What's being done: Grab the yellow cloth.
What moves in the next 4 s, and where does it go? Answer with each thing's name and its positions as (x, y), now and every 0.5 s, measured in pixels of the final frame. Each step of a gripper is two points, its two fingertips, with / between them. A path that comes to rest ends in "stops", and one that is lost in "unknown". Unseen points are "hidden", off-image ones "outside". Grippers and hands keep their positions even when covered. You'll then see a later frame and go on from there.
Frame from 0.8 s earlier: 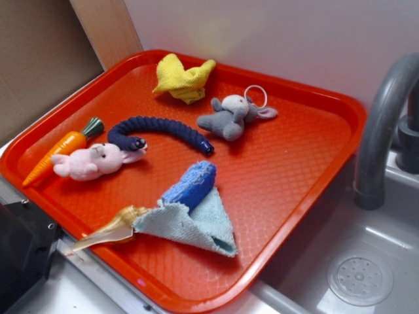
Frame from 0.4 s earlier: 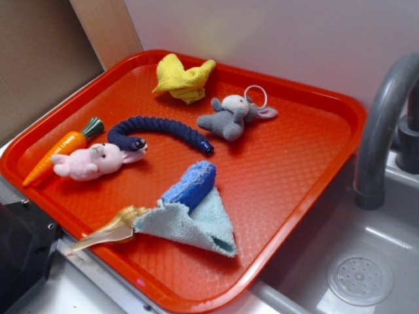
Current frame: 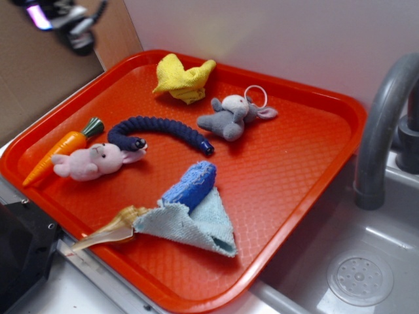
yellow cloth: (183, 78) (183, 78) (183, 78) (183, 80) (186, 88) (178, 85) (117, 47) hidden hidden
robot's right gripper: (57, 23)/(86, 41) (117, 26)/(137, 43) (135, 36)/(157, 51) (180, 64)/(203, 80) (195, 83)/(217, 102) (186, 82)/(194, 88) (135, 56)/(142, 63) outside outside

